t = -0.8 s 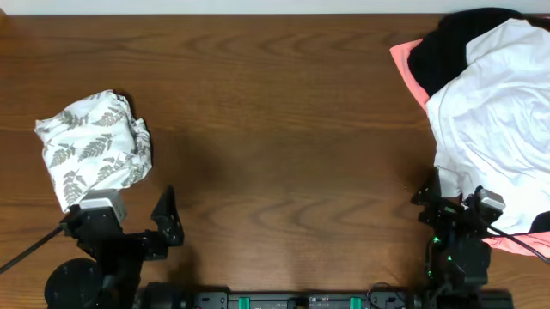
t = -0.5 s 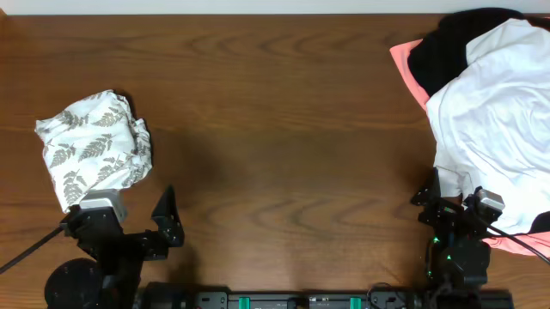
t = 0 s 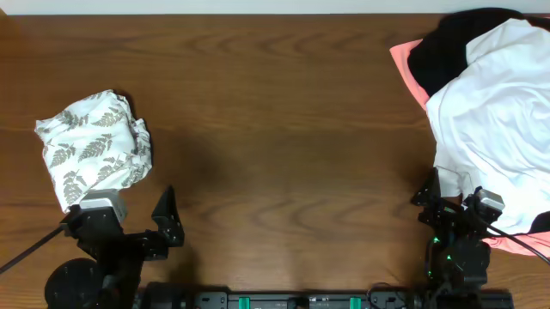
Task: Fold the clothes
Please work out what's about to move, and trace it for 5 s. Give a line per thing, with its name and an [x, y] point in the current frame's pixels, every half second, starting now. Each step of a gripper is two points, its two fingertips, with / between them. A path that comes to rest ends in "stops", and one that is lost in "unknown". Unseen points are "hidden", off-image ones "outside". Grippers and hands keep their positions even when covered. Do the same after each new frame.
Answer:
robot's left gripper: [115, 190]/[170, 185] [115, 190]/[170, 185] [115, 190]/[170, 185] [115, 190]/[170, 185] [115, 190]/[170, 185] [115, 190]/[170, 185] [115, 190]/[170, 185] [116, 196]/[170, 190] [127, 205]/[175, 196] [138, 179]/[182, 172] [138, 179]/[182, 171]
robot's right gripper: [434, 169]/[477, 186] [417, 167]/[464, 173] [406, 175]/[452, 177] [401, 178]/[449, 176] [401, 178]/[449, 176] [405, 175]/[455, 174] stops

